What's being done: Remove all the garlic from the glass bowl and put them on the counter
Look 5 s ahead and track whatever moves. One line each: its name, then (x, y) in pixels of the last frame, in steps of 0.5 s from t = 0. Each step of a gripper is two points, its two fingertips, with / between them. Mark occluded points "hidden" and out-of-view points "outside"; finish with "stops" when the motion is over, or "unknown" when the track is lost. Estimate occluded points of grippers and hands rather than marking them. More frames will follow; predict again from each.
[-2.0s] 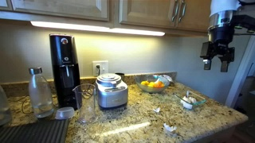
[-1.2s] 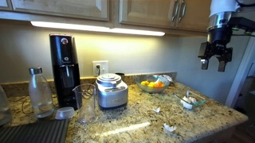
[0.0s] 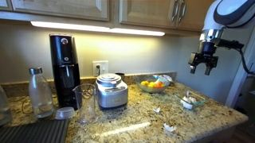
gripper: (206, 74)/(193, 73) (201, 75)/(190, 75) (199, 82)/(188, 82) (199, 87)/(186, 86) (197, 88)/(185, 87) (194, 93)/(181, 92) (194, 97)/(181, 96) (193, 99)/(180, 97) (192, 99)/(179, 97) (193, 99)/(180, 98) (194, 100)/(181, 99)

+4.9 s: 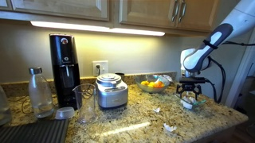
whole white garlic bulb: (186, 100) (186, 100) (186, 100) (185, 100) (185, 100) (185, 96) (183, 89) (176, 86) (167, 94) (164, 101) (162, 103)
gripper: (195, 100)/(182, 99) (193, 100)/(179, 99) (192, 101)/(179, 100) (190, 101)/(179, 100) (190, 101)/(181, 100) (190, 99)/(181, 97) (189, 90)/(180, 89) (180, 86)/(172, 85) (171, 94)/(162, 94) (167, 102)/(159, 103) (171, 91)/(159, 92)

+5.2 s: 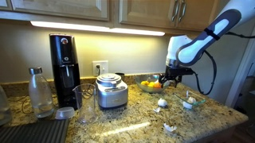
gripper: (174, 87)/(162, 88) (183, 85)/(171, 85) (191, 89)/(178, 89) (195, 93)/(182, 93) (195, 94)/(182, 94) (197, 96)/(184, 95) (198, 98)/(185, 96) (199, 100)/(186, 97) (196, 100)/(187, 98) (195, 100)/(188, 99) (193, 98)/(188, 97)

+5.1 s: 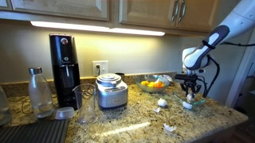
off-white garlic bulb: (190, 97) (186, 90) (178, 91) (170, 92) (164, 101) (164, 108) stops
gripper: (193, 98)/(188, 96) (189, 91)/(183, 90) (180, 87)/(174, 87) (172, 91)/(166, 91) (165, 99)/(160, 100) (167, 102)/(159, 103) (173, 92)/(161, 93) (182, 86)/(171, 88) (183, 86)/(172, 88) (184, 81)/(175, 82) (190, 84)/(182, 85)

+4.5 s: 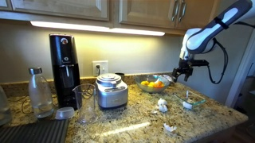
gripper: (185, 81)/(175, 82) (190, 84)/(182, 85) (196, 91)/(189, 93) (195, 94)/(189, 98) (194, 98)/(188, 102) (193, 99)/(188, 103) (193, 102)/(189, 106) (191, 99)/(188, 103) (191, 98)/(187, 103) (189, 100)/(186, 105) (188, 102)/(186, 105)

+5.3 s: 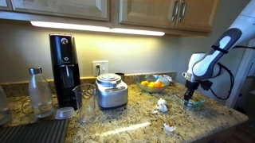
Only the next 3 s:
partial white garlic bulb: (188, 104) (187, 97) (181, 87) (175, 89) (172, 96) (171, 100) (170, 105)
gripper: (188, 102)/(186, 104) (187, 98)/(185, 99) (182, 83)/(179, 85) (174, 87)/(171, 89) (170, 99)/(167, 101) (170, 104)/(167, 106) (170, 93)/(163, 97)

